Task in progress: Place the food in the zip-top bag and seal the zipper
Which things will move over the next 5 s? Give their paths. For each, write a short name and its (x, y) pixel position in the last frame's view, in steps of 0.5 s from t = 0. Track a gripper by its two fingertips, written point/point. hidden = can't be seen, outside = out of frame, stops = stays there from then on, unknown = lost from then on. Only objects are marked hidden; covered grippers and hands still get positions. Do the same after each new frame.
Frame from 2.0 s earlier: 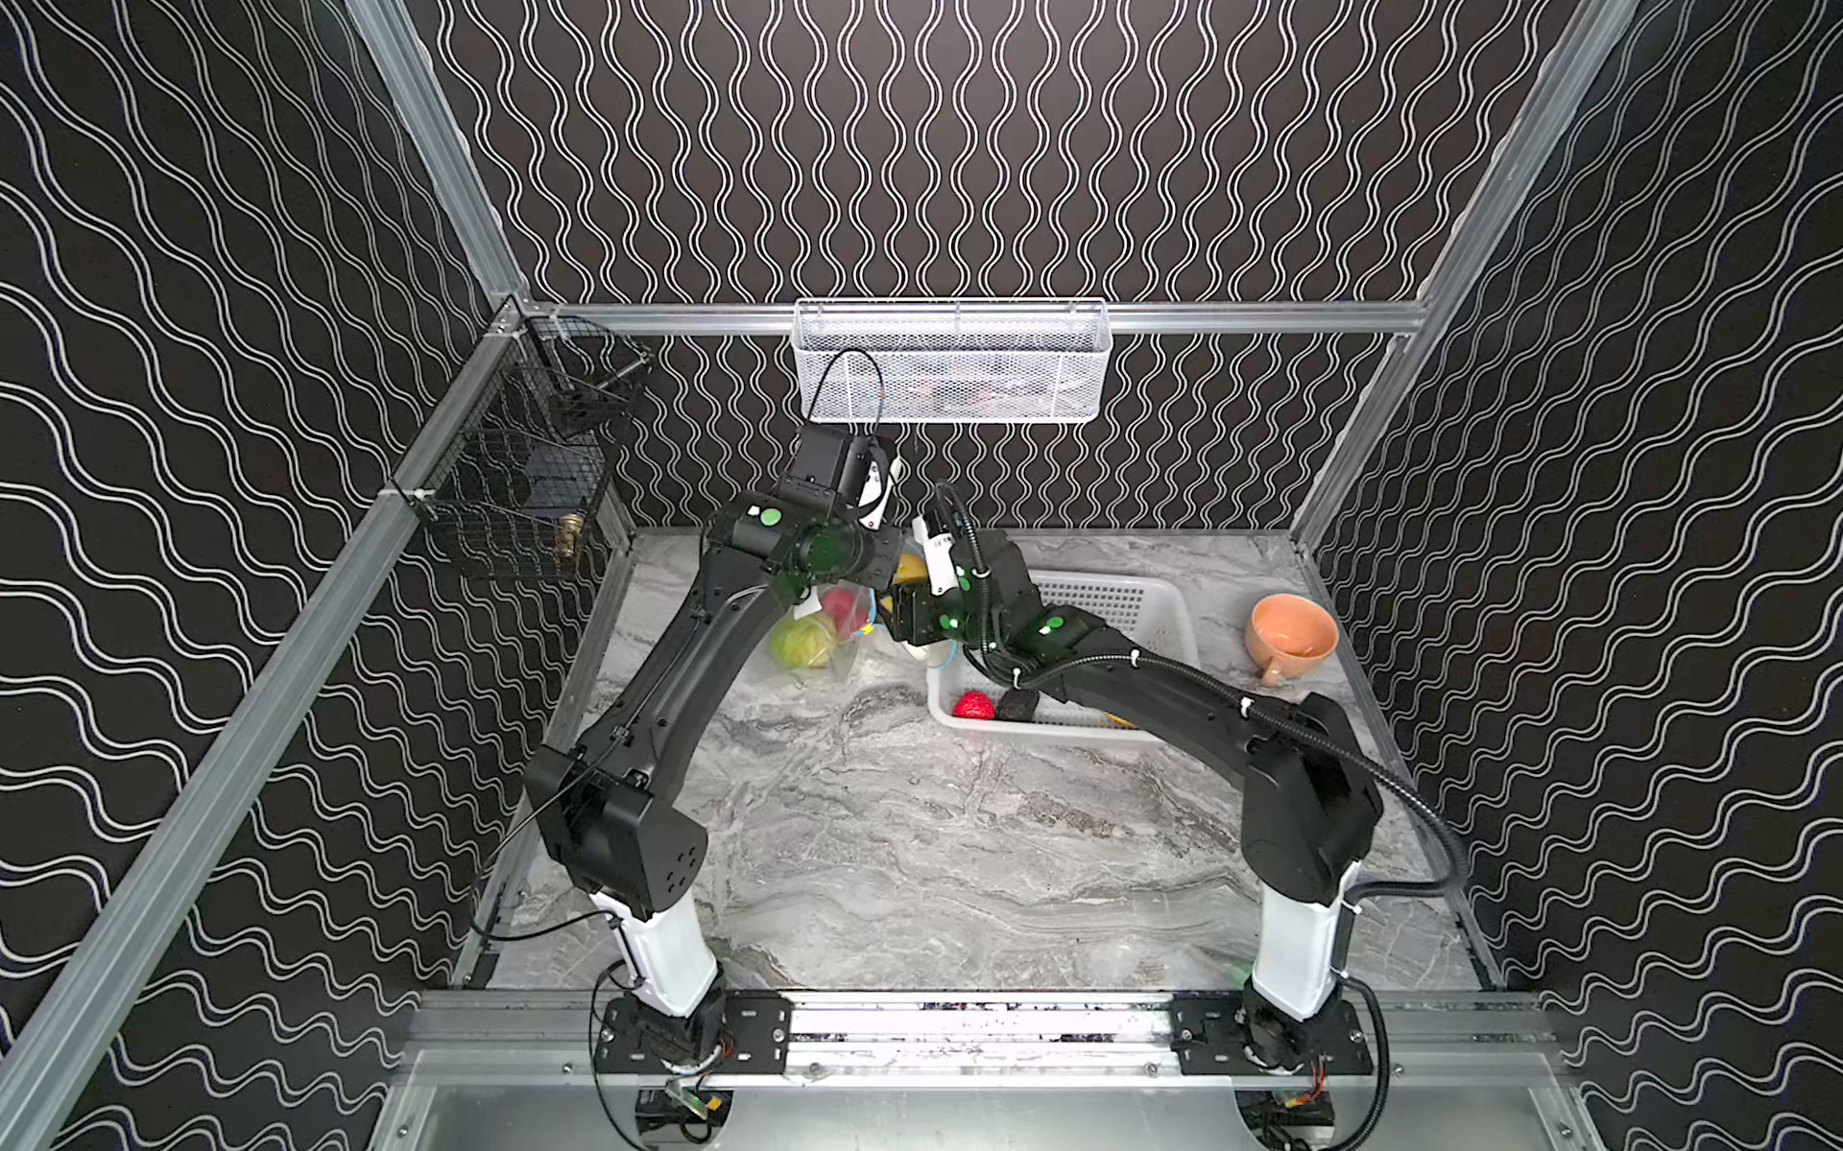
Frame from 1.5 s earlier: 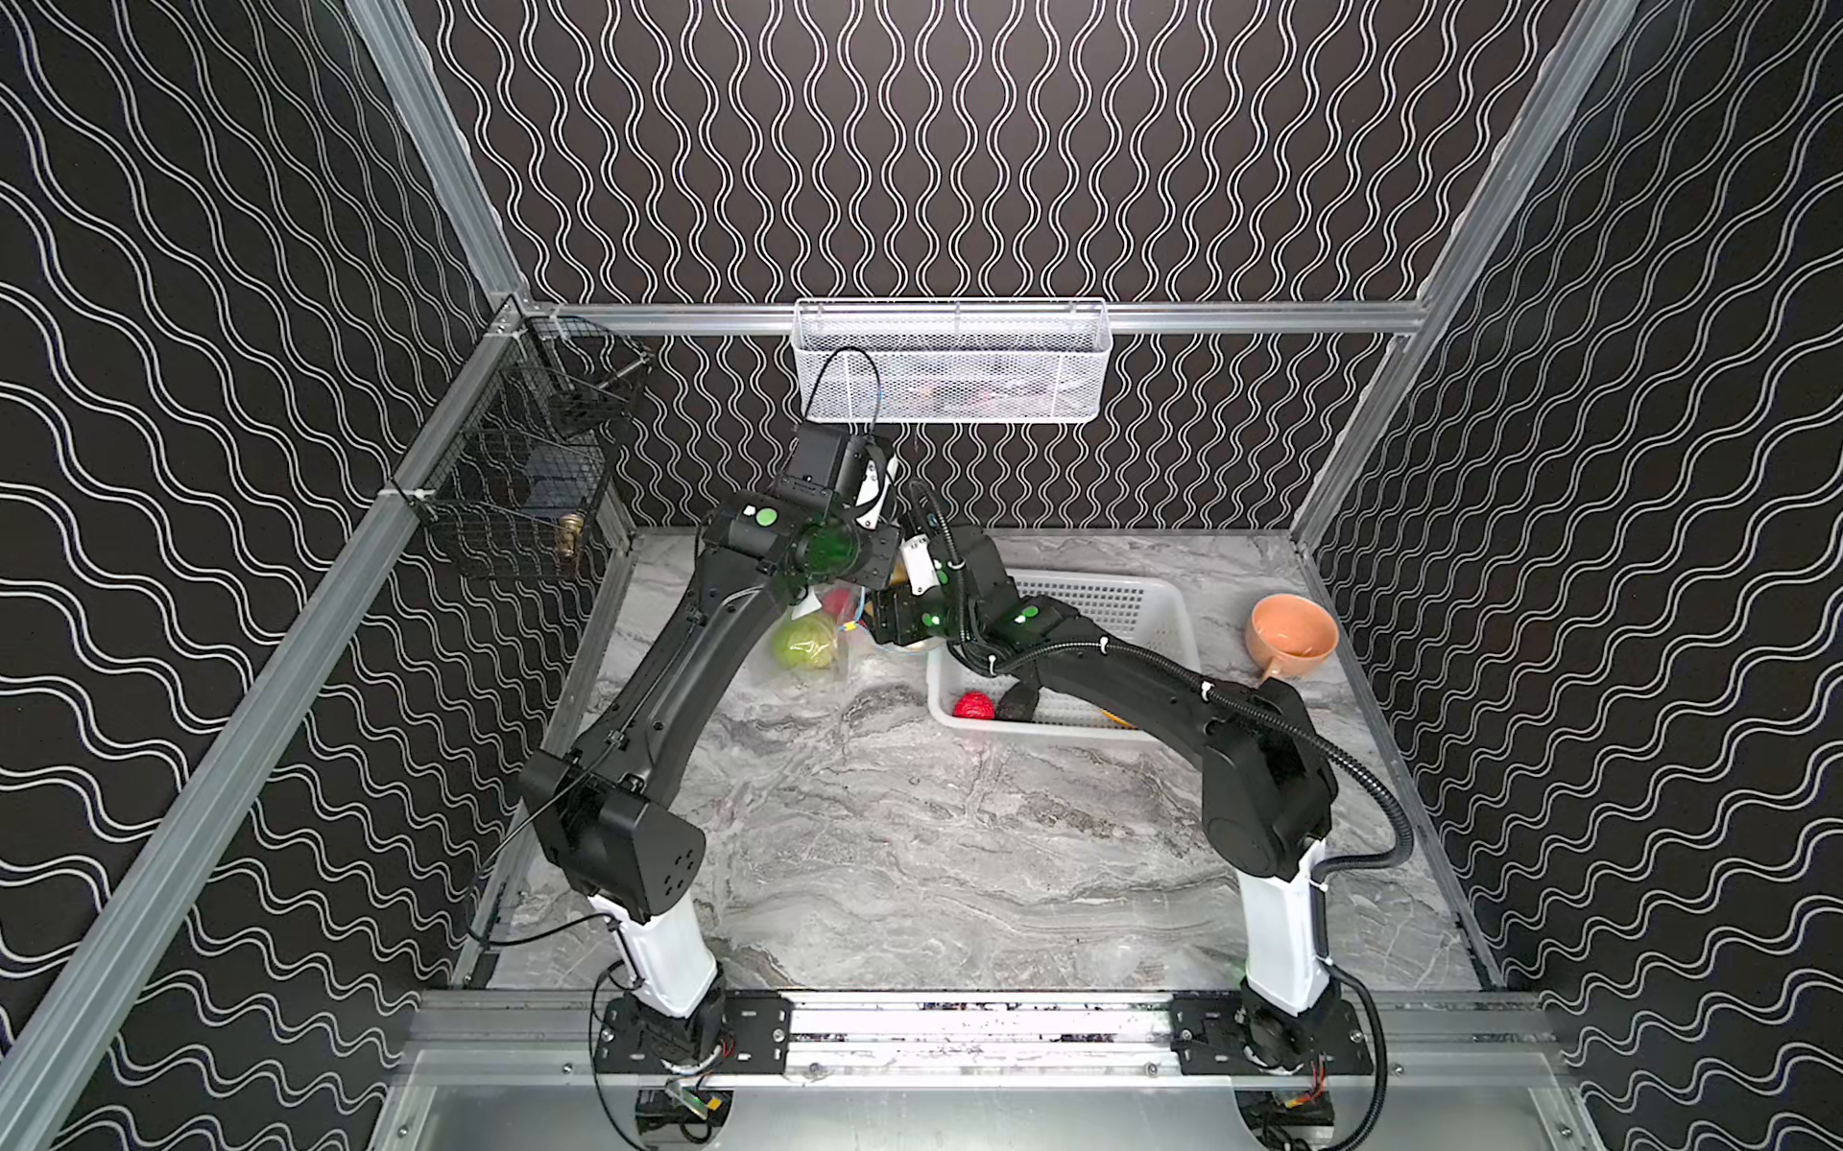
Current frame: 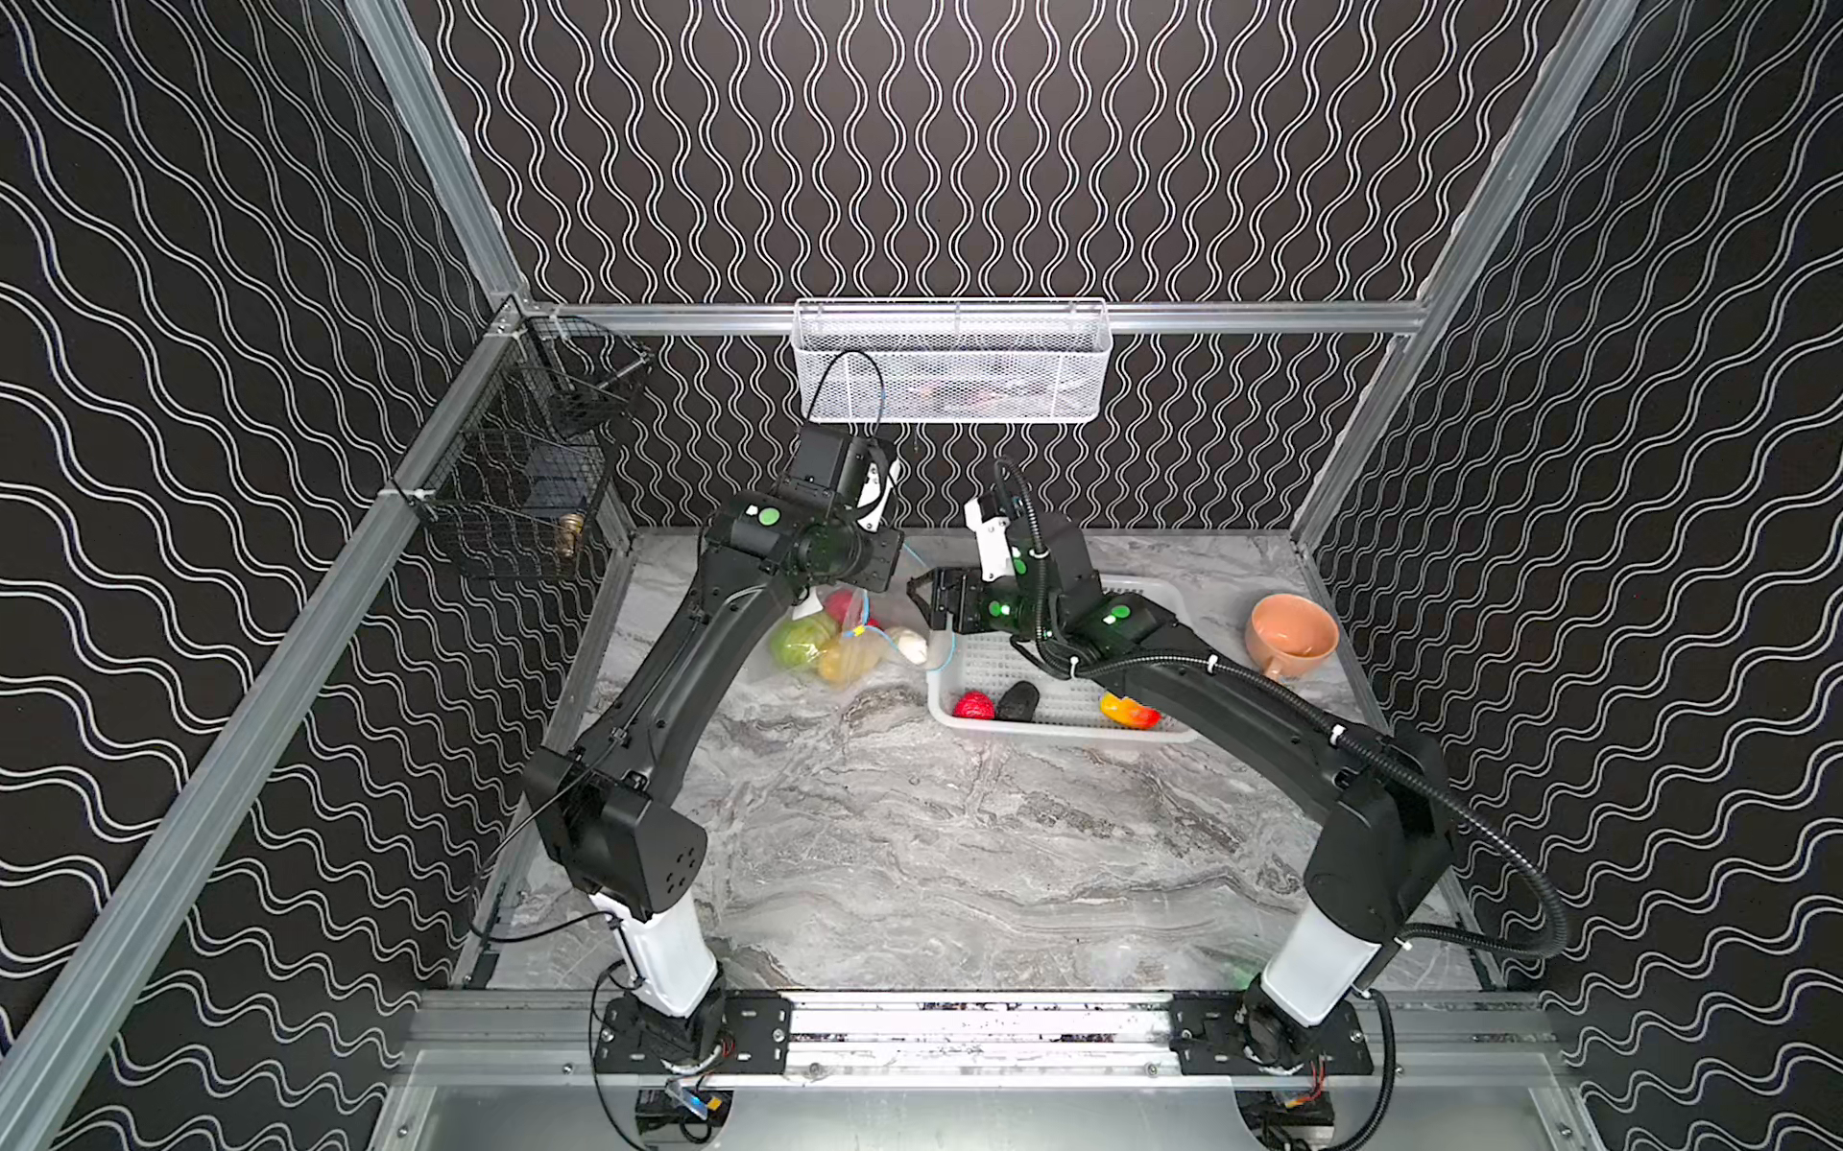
robot's right gripper: (910, 587)/(963, 585) (965, 586)/(1026, 594) (993, 618)/(1063, 626) (978, 658)/(1041, 669) (966, 679)/(1009, 689) (960, 686)/(998, 696) (959, 693)/(985, 701) (969, 688)/(988, 695) (982, 671)/(998, 677) (981, 657)/(1003, 666) (972, 659)/(1013, 675)

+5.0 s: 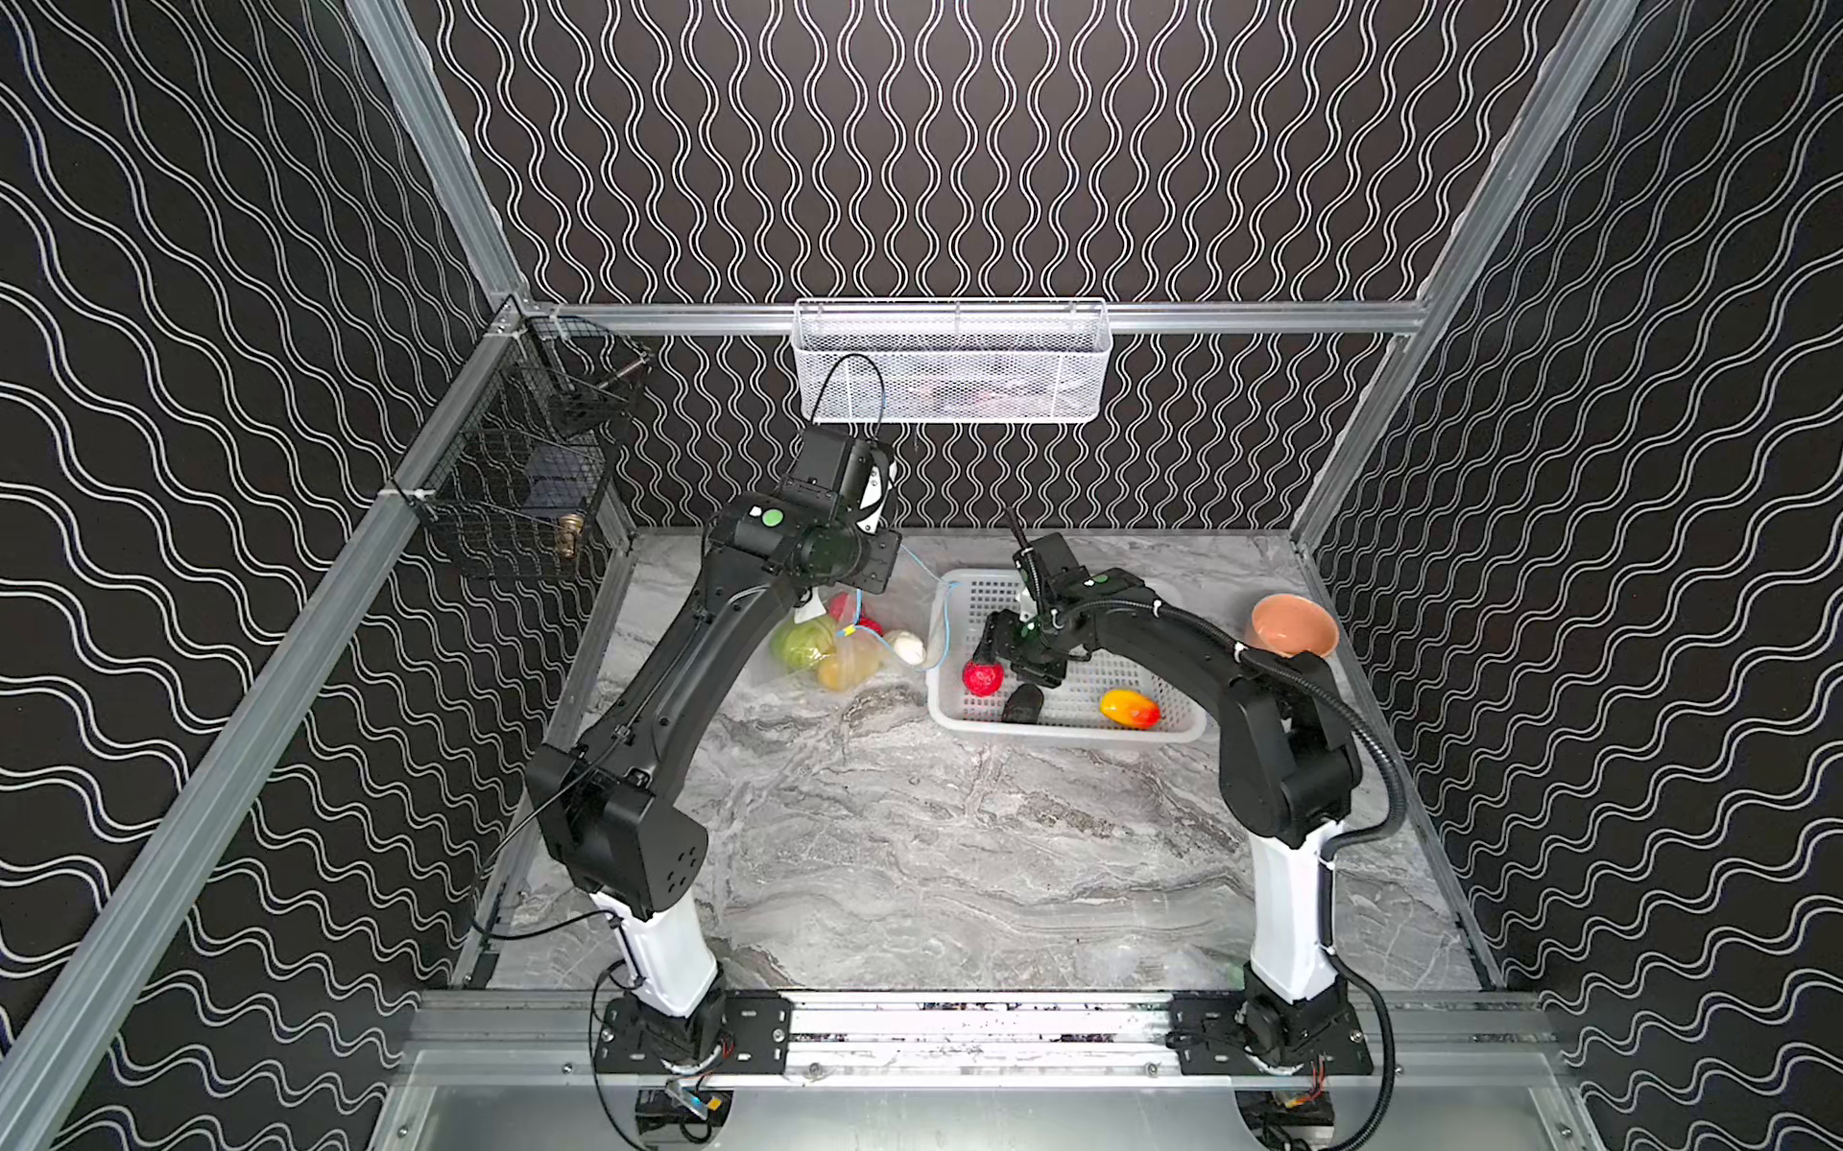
round red fruit: (982, 676) (977, 690) (980, 700) (984, 703) (992, 693) (996, 682) (1000, 660) (1004, 637) (1001, 614) (992, 596) (973, 584)
dark oblong food: (1022, 705) (1023, 706) (1029, 708) (1036, 709) (1058, 715) stops
robot's right gripper: (974, 659)/(1015, 676) (966, 664)/(1007, 680) (961, 668)/(1002, 683) (957, 699)/(1001, 707) (970, 700)/(998, 705) (974, 688)/(1002, 693) (981, 667)/(1008, 673) (983, 637)/(1010, 645) (983, 618)/(1009, 626) (976, 594)/(1000, 601) (950, 586)/(973, 592)

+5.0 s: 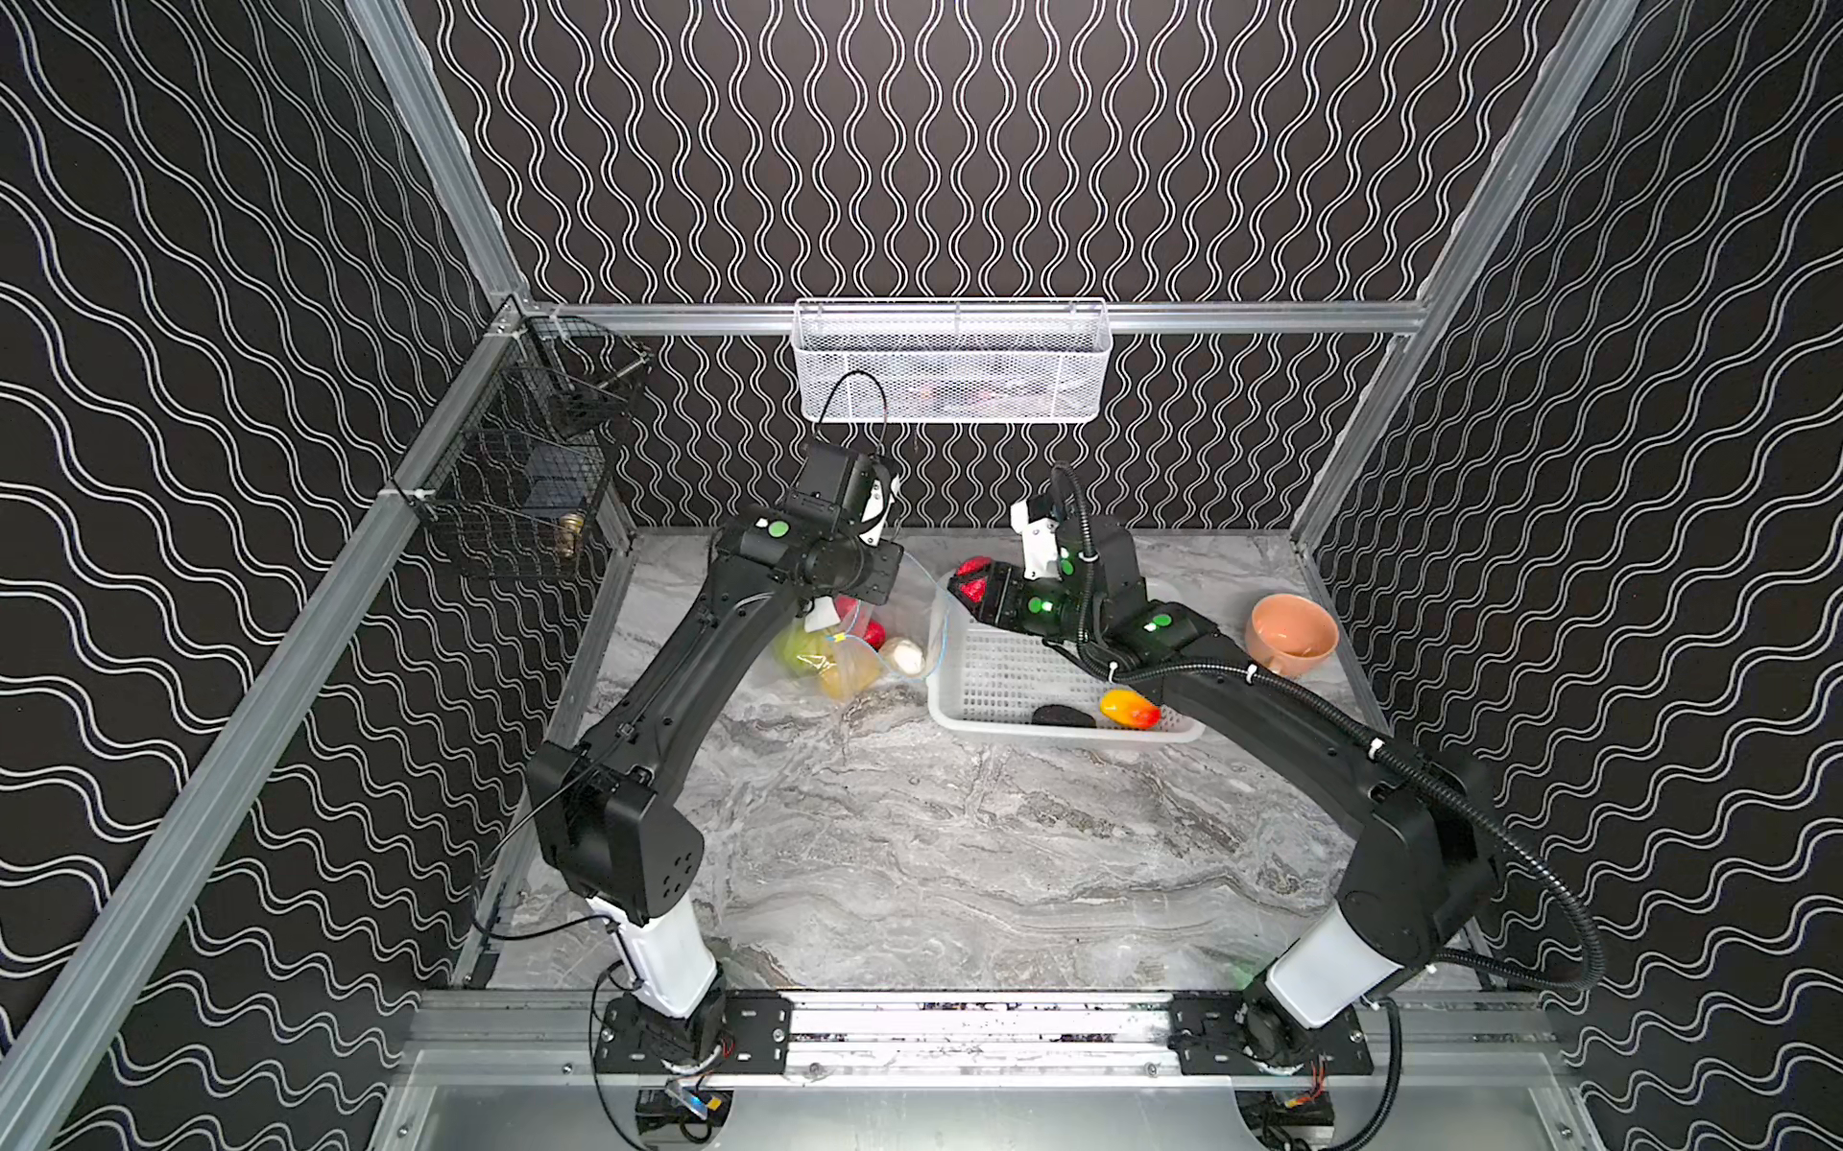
round red fruit: (973, 584) (930, 590) (898, 604) (879, 622) (869, 622) stops
robot's right gripper: (950, 586)/(973, 592) (908, 593)/(931, 597) (874, 611)/(899, 614) (866, 624)/(893, 623) (849, 621)/(897, 618) (859, 623)/(909, 619) (883, 622)/(932, 618) (909, 615)/(962, 611) (926, 612)/(985, 609) (957, 597)/(1027, 598) (990, 601)/(1062, 601)

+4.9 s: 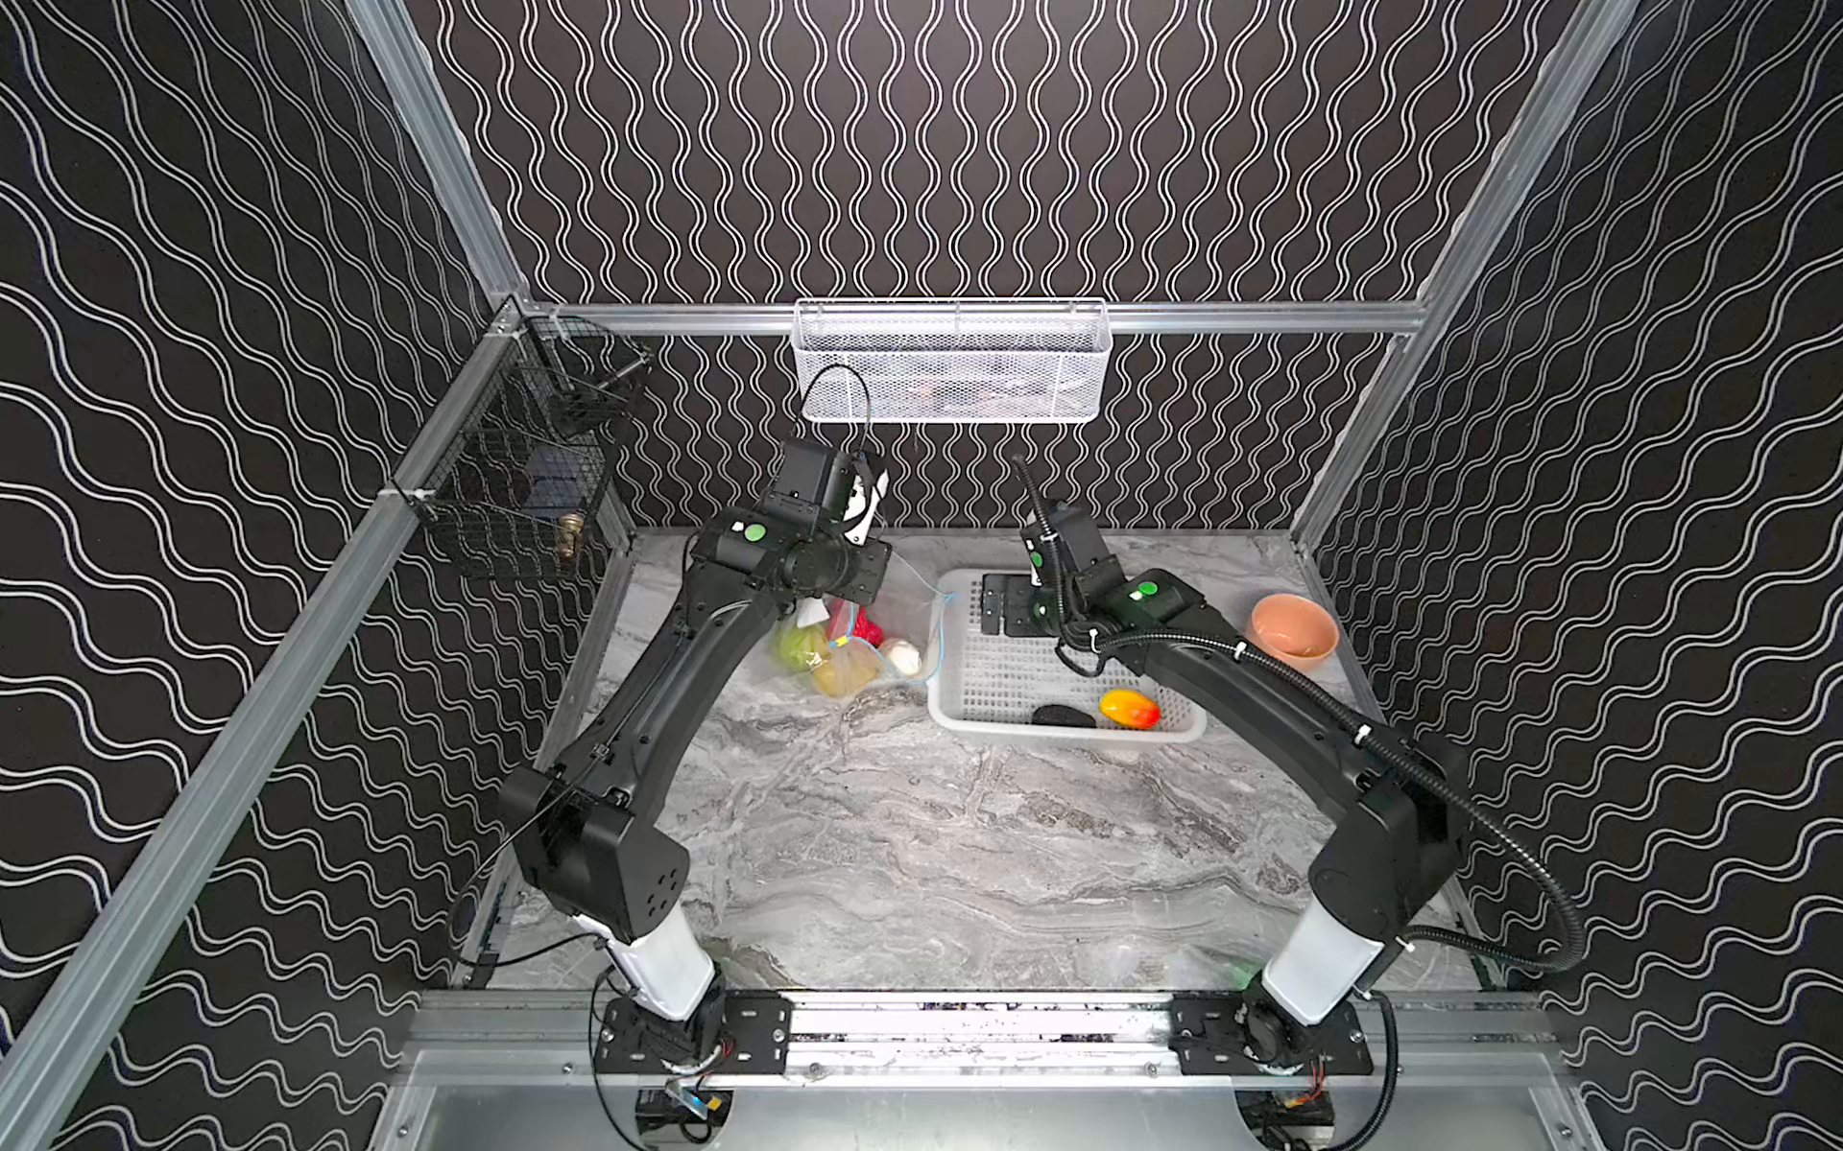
dark oblong food: (1063, 716) (1063, 716) (1063, 716) (1063, 716) (1068, 718) (1075, 719) (1077, 725) (1073, 721) (1069, 699) (1062, 678) (1046, 654)
robot's right gripper: (984, 599)/(1057, 600) (1000, 620)/(1072, 613) (1014, 667)/(1083, 653) (1031, 698)/(1099, 685) (1039, 721)/(1105, 711) (1041, 731)/(1102, 721) (1051, 725)/(1087, 719) (1050, 709)/(1075, 706) (1042, 681)/(1068, 679) (1043, 652)/(1067, 658) (1036, 624)/(1057, 634)

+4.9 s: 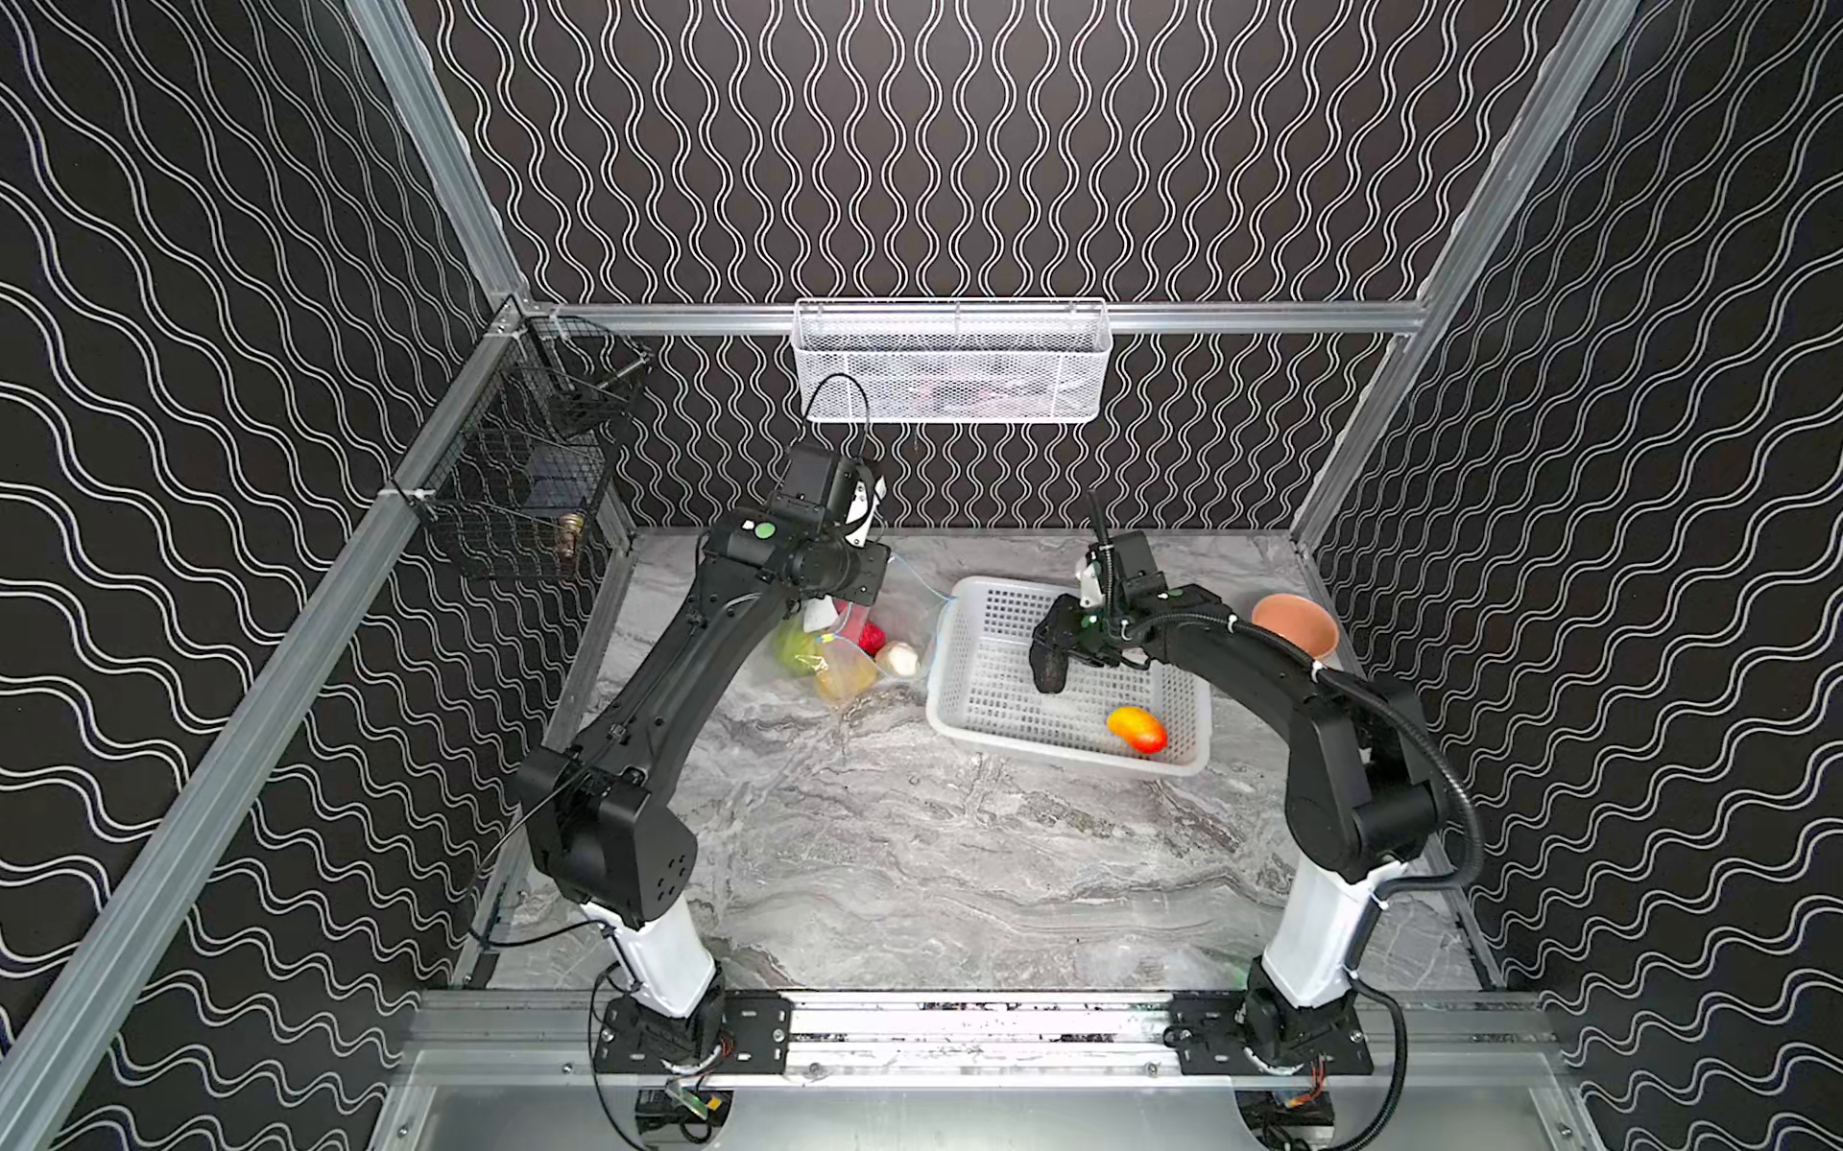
dark oblong food: (1048, 662) (1040, 624) (1036, 596) (1020, 574) (968, 570) (919, 574) (870, 579) (850, 585) (847, 617) (844, 654) (844, 657)
robot's left gripper: (862, 569)/(863, 569) (860, 570)/(861, 570) (860, 563)/(861, 563) (858, 566)/(858, 566) (832, 564)/(832, 564) (817, 559)/(817, 559) stops
robot's right gripper: (1036, 634)/(1057, 643) (1032, 596)/(1051, 605) (1033, 559)/(1050, 567) (1015, 540)/(1030, 544) (962, 538)/(976, 537) (911, 544)/(924, 541) (863, 551)/(876, 543) (835, 562)/(852, 553) (831, 572)/(851, 564) (825, 573)/(870, 560) (844, 558)/(896, 542)

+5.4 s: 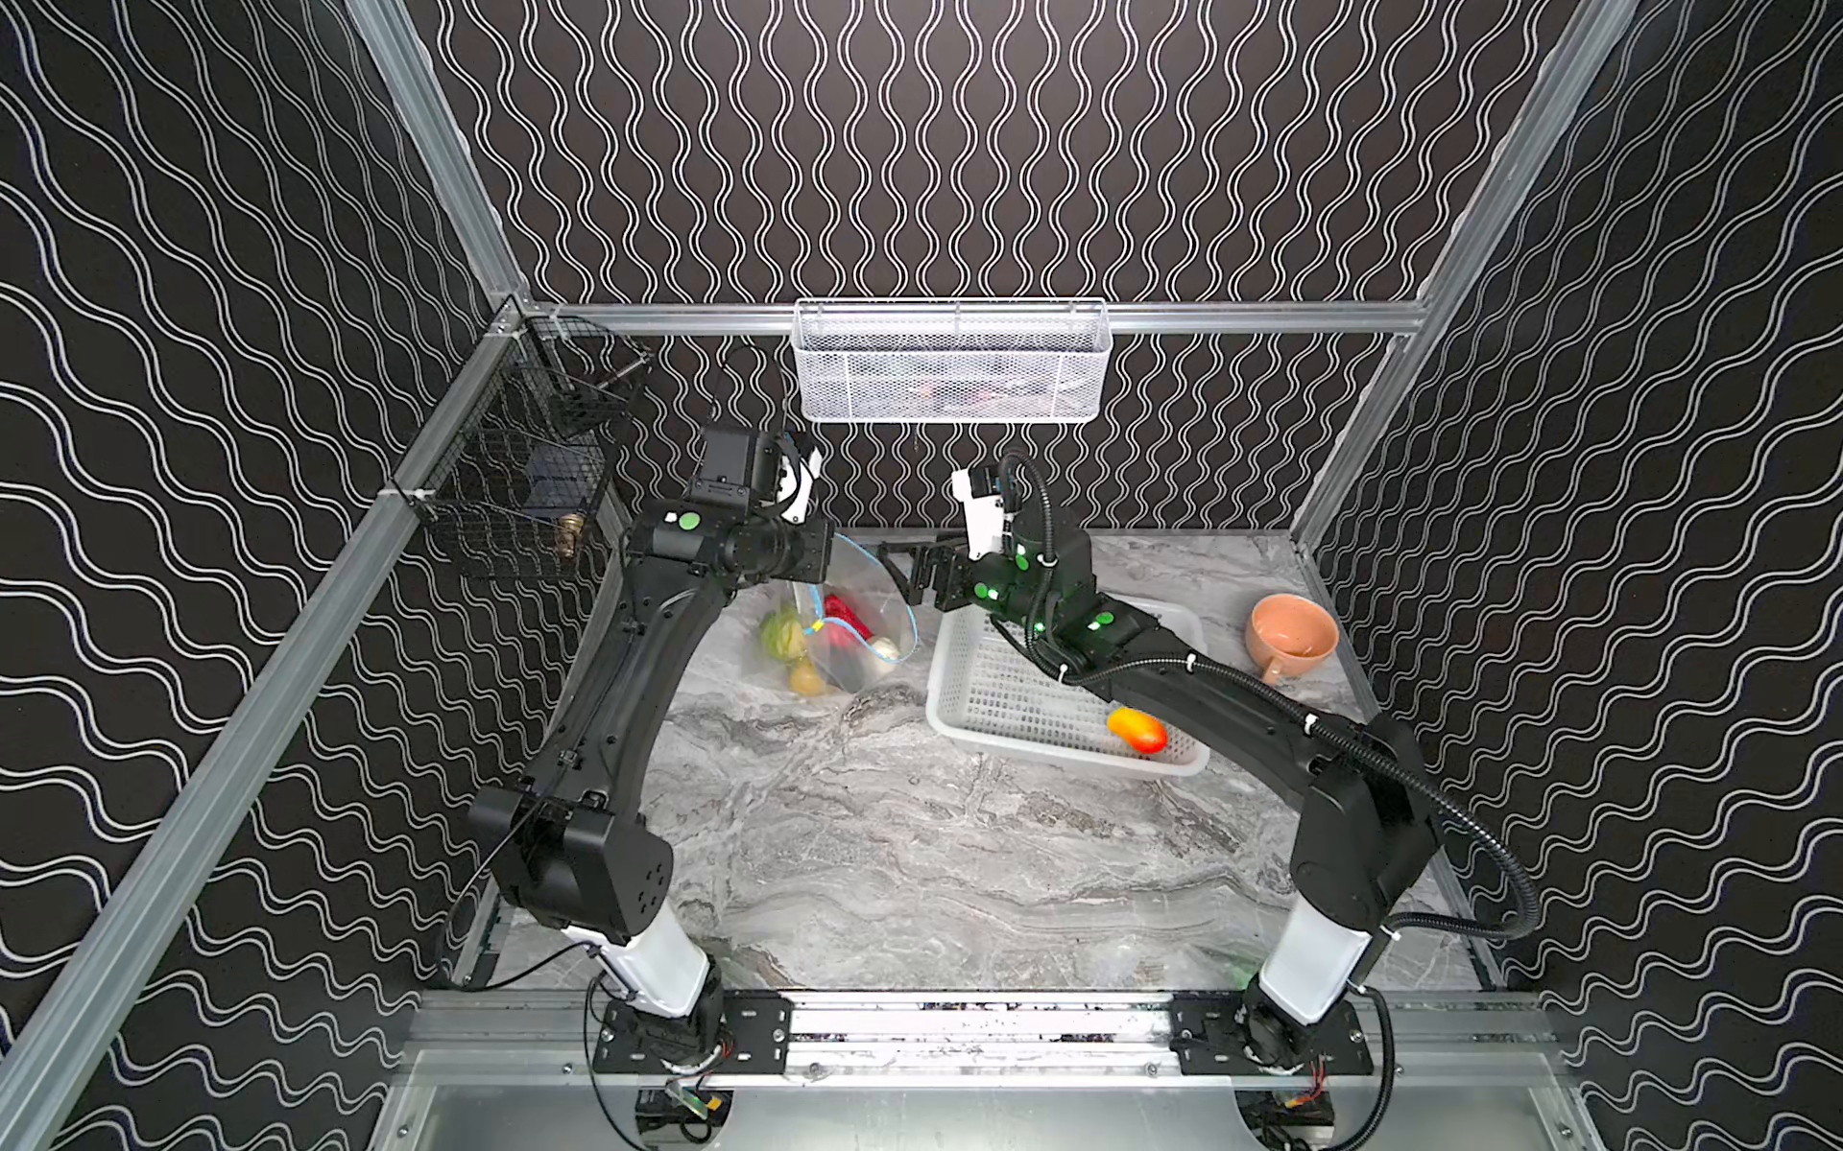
orange-red mango: (1137, 728) (1137, 728) (1137, 728) (1137, 728) (1137, 728) (1137, 728) (1137, 728) (1137, 729) (1129, 725) (1111, 713) (1097, 705)
robot's right gripper: (880, 550)/(935, 539) (957, 534)/(1017, 540) (986, 551)/(1050, 566) (1003, 570)/(1072, 578) (1014, 620)/(1084, 619) (1046, 664)/(1118, 661) (1083, 706)/(1156, 707) (1095, 723)/(1167, 726) (1099, 735)/(1156, 737) (1082, 713)/(1125, 717) (1071, 703)/(1126, 707)

